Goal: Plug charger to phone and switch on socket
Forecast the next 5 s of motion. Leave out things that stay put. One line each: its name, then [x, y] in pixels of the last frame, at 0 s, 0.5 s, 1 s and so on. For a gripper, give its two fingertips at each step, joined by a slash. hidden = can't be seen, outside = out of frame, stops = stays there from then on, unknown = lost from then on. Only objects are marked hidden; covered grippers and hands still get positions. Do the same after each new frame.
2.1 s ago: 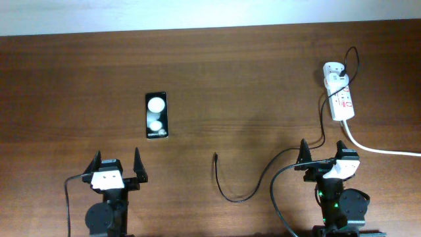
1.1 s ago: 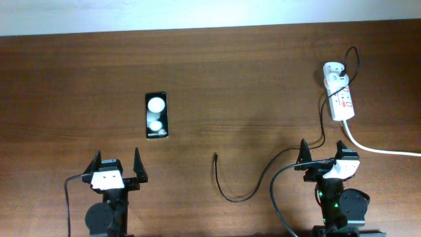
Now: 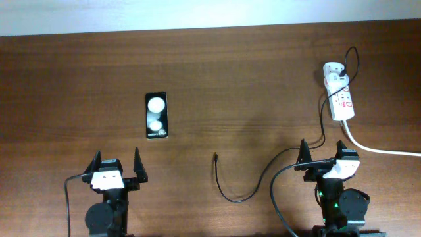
robot's left gripper: [100, 153]/[136, 149] [100, 151]/[137, 150] [99, 128]/[136, 127] [110, 126]/[144, 124] [126, 129]/[157, 127] [139, 114]/[170, 111] [142, 117]/[171, 114] [139, 115]/[167, 111] [141, 108]/[169, 104] [143, 113]/[171, 110] [143, 114]/[171, 112]

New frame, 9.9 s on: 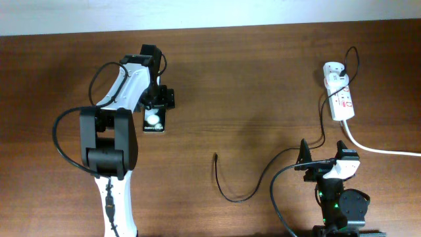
black smartphone: [155, 109] [155, 109] [155, 109] [157, 109] [157, 109] [158, 110] [159, 102] [170, 95] [189, 88] [208, 82] [215, 80]
robot's left gripper: [141, 111]/[169, 109] [142, 112]/[170, 110] [145, 111]/[172, 110] [147, 111]/[172, 110] [147, 111]/[172, 111] [149, 111]/[170, 111] [150, 110]/[170, 111] [197, 95]/[210, 87] [214, 88]/[216, 64] stops

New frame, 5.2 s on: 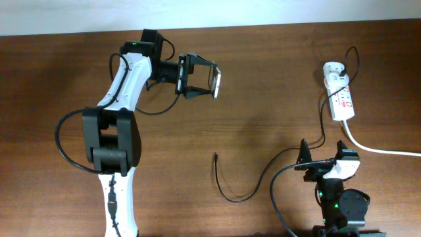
black smartphone: [215, 81] [206, 67] [198, 60] [210, 60] [232, 63] [244, 68] [249, 70] [256, 72] [264, 75] [267, 71] [251, 52]
robot's left gripper: [213, 89]/[216, 65] [208, 70]/[212, 57] [195, 66]/[198, 50] [207, 72]/[215, 53] [225, 72]/[234, 53] [241, 83]/[252, 64] [244, 86]/[255, 65] [247, 87]/[257, 66] [246, 91]/[260, 62] [188, 80]/[199, 54] [209, 43]/[214, 16]
robot's right gripper: [304, 140]/[338, 142] [304, 140]/[338, 141] [289, 137]/[317, 134] [244, 102]/[267, 94] [238, 88]/[262, 88] [242, 82]/[265, 85] [241, 84]/[259, 85] [246, 86]/[253, 87] [250, 85]/[250, 85] [267, 80]/[267, 80] [248, 57]/[248, 57]

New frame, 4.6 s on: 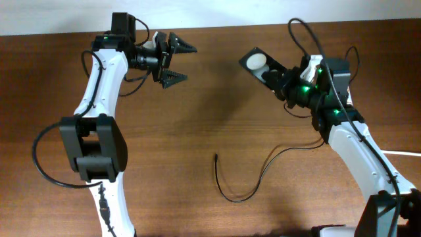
black smartphone: [267, 69] [247, 48] [239, 47] [239, 46] [239, 45] [237, 46] [237, 48] [188, 45] [171, 49] [163, 54] [159, 58]
robot's left gripper: [188, 76]/[196, 50] [214, 41]/[218, 12] [230, 41]/[236, 11] [237, 43]/[243, 14] [238, 37]/[242, 21] [230, 36]/[233, 14] [231, 25]/[231, 24] [205, 18]/[205, 18] [160, 23]/[160, 23] stops
robot's right gripper: [265, 75]/[265, 75] [245, 53]/[245, 53] [238, 51]/[238, 52] [236, 49]/[236, 50] [236, 49]/[236, 49] [234, 50]/[234, 51] [233, 52]/[233, 53] [235, 38]/[227, 67] [213, 92]/[225, 103] [213, 155]/[242, 153] [204, 163]/[230, 161]

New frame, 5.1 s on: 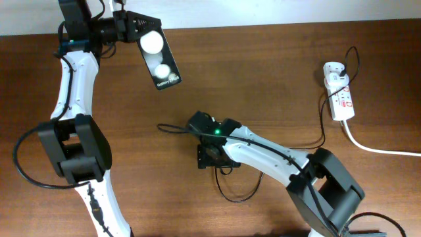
black smartphone: [159, 58] [159, 58] [159, 58] [161, 59] [163, 60] [160, 60] [162, 58] [166, 58] stops
black charger cable: [289, 149] [289, 149] [289, 149] [280, 133] [270, 118] [270, 114] [270, 113] stops
robot's left gripper: [160, 23]/[160, 23] [160, 23]/[160, 23] [160, 23]/[160, 23] [145, 22]/[145, 22] [159, 27]/[159, 27] [160, 28]/[160, 27] [164, 27]/[164, 27] [166, 27]/[166, 26] [165, 27]/[165, 26] [168, 27]/[168, 26] [171, 27]/[171, 26]
robot's right gripper: [206, 162]/[229, 161] [212, 164]/[224, 163] [217, 162]/[218, 162] [190, 126]/[190, 126] [173, 104]/[173, 104] [178, 99]/[178, 99] [178, 98]/[178, 98] [178, 98]/[178, 98] [182, 94]/[182, 94] stops

